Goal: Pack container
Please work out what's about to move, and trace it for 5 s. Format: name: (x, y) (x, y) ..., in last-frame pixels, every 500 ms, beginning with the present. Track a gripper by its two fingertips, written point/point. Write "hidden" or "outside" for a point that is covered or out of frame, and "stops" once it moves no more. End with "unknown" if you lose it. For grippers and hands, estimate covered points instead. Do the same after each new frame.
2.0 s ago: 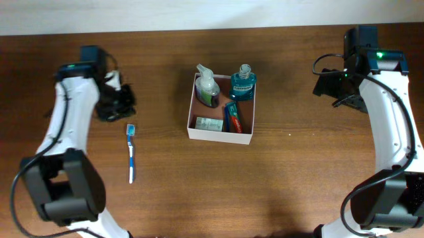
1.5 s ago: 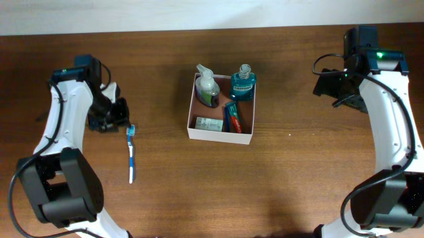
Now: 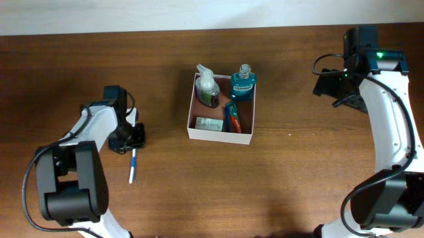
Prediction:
blue and white toothbrush: (134, 153) (134, 153) (135, 145) (153, 109) (206, 104) (220, 103) (222, 104) stops
robot's left gripper: (133, 149)/(142, 147) (134, 149)/(137, 148) (135, 147)/(136, 147) (155, 92)/(157, 92) (216, 96)/(217, 98) (226, 92)/(227, 93) (222, 89)/(234, 104) (175, 39)/(199, 51) (62, 34)/(104, 30) (63, 37)/(105, 33) (64, 38)/(105, 34)
robot's right gripper: (322, 93)/(355, 105) (322, 93)/(355, 105) (322, 93)/(355, 105) (322, 93)/(355, 105) (322, 93)/(355, 105) (322, 93)/(355, 105) (322, 93)/(355, 105) (322, 93)/(355, 105) (322, 93)/(355, 105) (322, 93)/(355, 105) outside

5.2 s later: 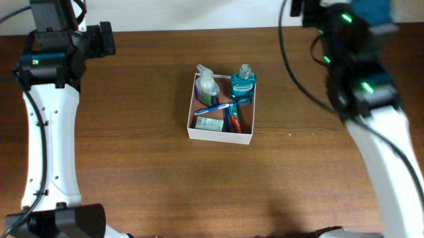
robot's left gripper: (64, 38)/(105, 34) (64, 38)/(105, 34) (64, 38)/(105, 34) (64, 38)/(105, 34) (64, 38)/(105, 34) (64, 38)/(105, 34) (64, 38)/(105, 34) (64, 38)/(105, 34) (64, 38)/(105, 34) (84, 32)/(128, 33) (60, 116)/(114, 114)
robot's right gripper: outside (396, 77)/outside (329, 122)/(380, 118) (304, 137)/(344, 130) (300, 141)/(338, 135) (293, 147)/(328, 141) stops

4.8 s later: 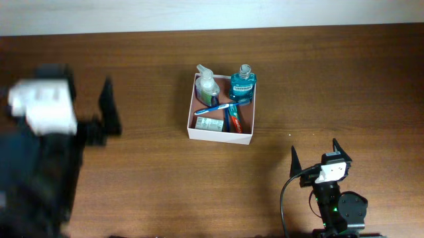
robot's left gripper: (51, 82)/(110, 81) (68, 137)/(116, 132) (90, 140)/(133, 140) (102, 143)/(141, 144) (103, 149)/(140, 148) (91, 156)/(127, 149) stops

